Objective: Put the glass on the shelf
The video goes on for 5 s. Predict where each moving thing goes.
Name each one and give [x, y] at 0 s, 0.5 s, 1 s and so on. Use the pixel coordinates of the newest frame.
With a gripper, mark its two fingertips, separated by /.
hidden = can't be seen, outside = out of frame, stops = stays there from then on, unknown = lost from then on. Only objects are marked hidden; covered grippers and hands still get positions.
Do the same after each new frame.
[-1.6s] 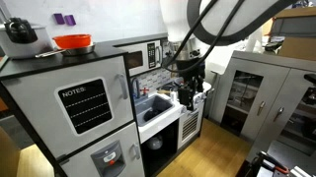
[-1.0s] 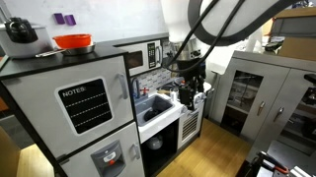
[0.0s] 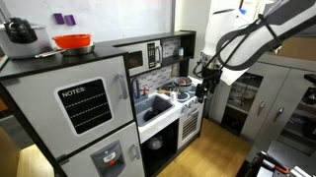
small clear glass: [173, 96] [173, 96] [173, 96] [173, 96] [173, 96] [173, 96] [173, 96] [173, 96] [173, 96] [173, 96] [178, 91]
gripper: [211, 93]/[201, 101] [211, 88]/[201, 94] [210, 88]/[200, 94] [210, 84]/[202, 90] [197, 84]/[190, 90] [184, 84]/[176, 90] [180, 88]/[173, 93] [179, 89]/[172, 94] [175, 91]/[169, 95] [174, 92]/[170, 95] [179, 85]/[175, 88]

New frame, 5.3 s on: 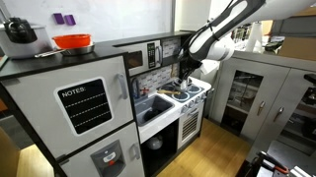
small clear glass: [184, 85] [191, 77] [195, 70] [197, 58] [196, 54] [193, 53] [190, 53] [187, 54] [184, 53] [183, 52] [181, 54]
gripper: [184, 79]/[180, 83] [192, 71]/[188, 75] [196, 63]/[192, 67] [198, 53]/[194, 56] [198, 45]/[194, 47] [194, 46]/[191, 48] [191, 46]/[189, 48] [186, 51]/[184, 53] [186, 47]/[184, 49] [183, 48]/[181, 50] [181, 50]/[179, 52]

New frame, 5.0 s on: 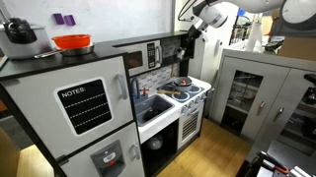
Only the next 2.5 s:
gripper: [181, 50]/[179, 52] [181, 49]/[179, 51] [182, 48]/[179, 51] [184, 49]/[180, 52] [186, 49]/[179, 52] [193, 49]/[186, 52]

